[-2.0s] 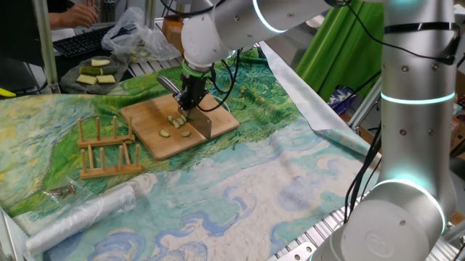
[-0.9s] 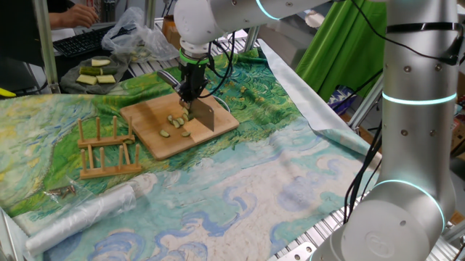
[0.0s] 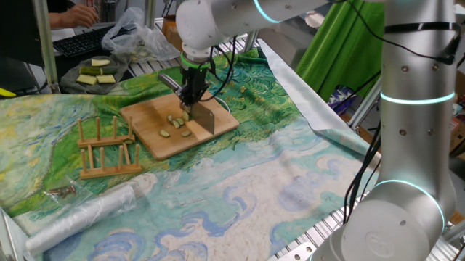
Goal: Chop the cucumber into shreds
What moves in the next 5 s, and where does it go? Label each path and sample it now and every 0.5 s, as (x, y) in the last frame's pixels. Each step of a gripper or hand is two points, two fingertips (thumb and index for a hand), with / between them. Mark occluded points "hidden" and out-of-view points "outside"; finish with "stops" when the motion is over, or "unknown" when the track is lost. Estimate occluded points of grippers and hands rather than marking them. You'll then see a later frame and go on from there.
gripper: (187, 113)/(188, 113) (187, 112)/(187, 112) (190, 106)/(190, 106) (190, 106)/(190, 106) (189, 111)/(189, 111) (188, 115)/(188, 115) (189, 103)/(189, 103) (192, 104)/(192, 103) (190, 110)/(190, 109) stops

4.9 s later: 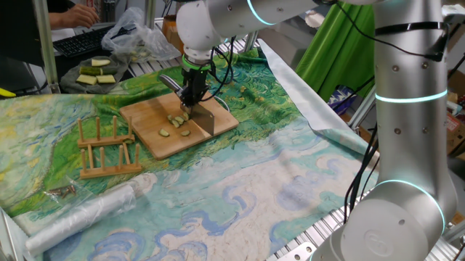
steel cleaver: (190, 107) (192, 106) (191, 107) (191, 108) (190, 108) (189, 107) (189, 107) (189, 107) (187, 106) (188, 102) (186, 97)
green cucumber chunk: (187, 115) (187, 115) (187, 115) (187, 115) (186, 115) (185, 114) (185, 114) (185, 114) (183, 112) (184, 109) (182, 105)
human hand on the left: (93, 18)/(98, 21) (93, 18)/(98, 21) (93, 18)/(98, 21) (93, 18)/(98, 21) (93, 18)/(98, 21) (93, 18)/(98, 21) (93, 18)/(98, 21) (93, 18)/(98, 21) (93, 18)/(98, 21) (94, 19)/(99, 22) (109, 33)/(110, 40)
gripper: (188, 111)/(189, 111) (189, 110)/(189, 110) (189, 112)/(189, 112) (189, 114)/(189, 113) (186, 112)/(186, 112) (185, 110)/(186, 110) (187, 111)/(187, 111) (186, 110)/(187, 110) (184, 110)/(185, 110) (184, 106)/(184, 106) (184, 101)/(184, 101)

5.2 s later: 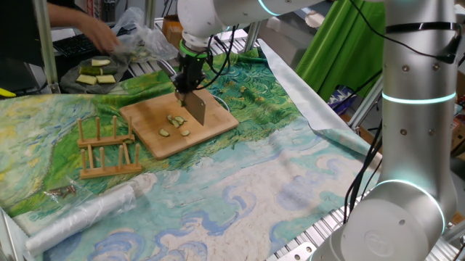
steel cleaver: (185, 94) (180, 91) (178, 89) (178, 88) (178, 88) (176, 88) (169, 88) (159, 88) (150, 95) (147, 105) (148, 108)
human hand on the left: (118, 43)/(118, 52) (155, 71)/(163, 83) (163, 77)/(172, 90) (165, 83)/(172, 96) (151, 75)/(154, 86) (123, 41)/(127, 49) (99, 17)/(104, 21) (86, 18)/(93, 19) (84, 21)/(92, 21) stops
gripper: (181, 98)/(182, 98) (176, 93)/(177, 93) (175, 91)/(176, 91) (175, 92)/(175, 92) (175, 90)/(175, 90) (172, 92)/(173, 92) (164, 92)/(165, 92) (153, 94)/(153, 94) (146, 103)/(147, 103) (146, 112)/(147, 112) (145, 111)/(146, 111)

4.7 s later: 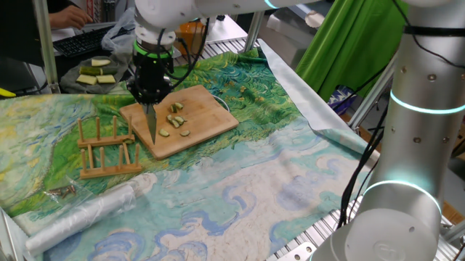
steel cleaver: (148, 108) (149, 108) (149, 108) (150, 109) (137, 111) (130, 114) (127, 120) (126, 126) (126, 130) (126, 134) (125, 135)
gripper: (146, 112)/(147, 112) (145, 112)/(146, 112) (146, 112)/(146, 112) (144, 112)/(145, 112) (131, 113)/(132, 113) (127, 117)/(127, 117) (123, 125)/(124, 125) (123, 133)/(123, 133) (123, 135)/(123, 135) stops

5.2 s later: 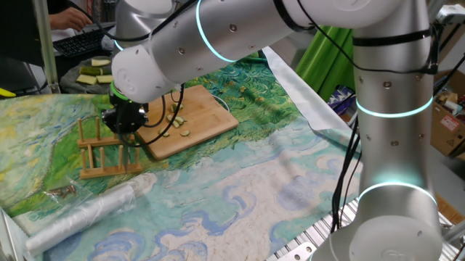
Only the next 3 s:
human hand on the left: (83, 23)/(92, 22) (83, 23)/(92, 22) (83, 23)/(92, 22) (83, 23)/(92, 22) (88, 21)/(95, 22) (104, 17)/(108, 21) (116, 15)/(121, 20)
gripper: (121, 137)/(122, 137) (116, 136)/(127, 136) (115, 132)/(129, 132) (122, 122)/(136, 120) (141, 112)/(148, 111) (154, 106)/(159, 105) (154, 106)/(160, 105)

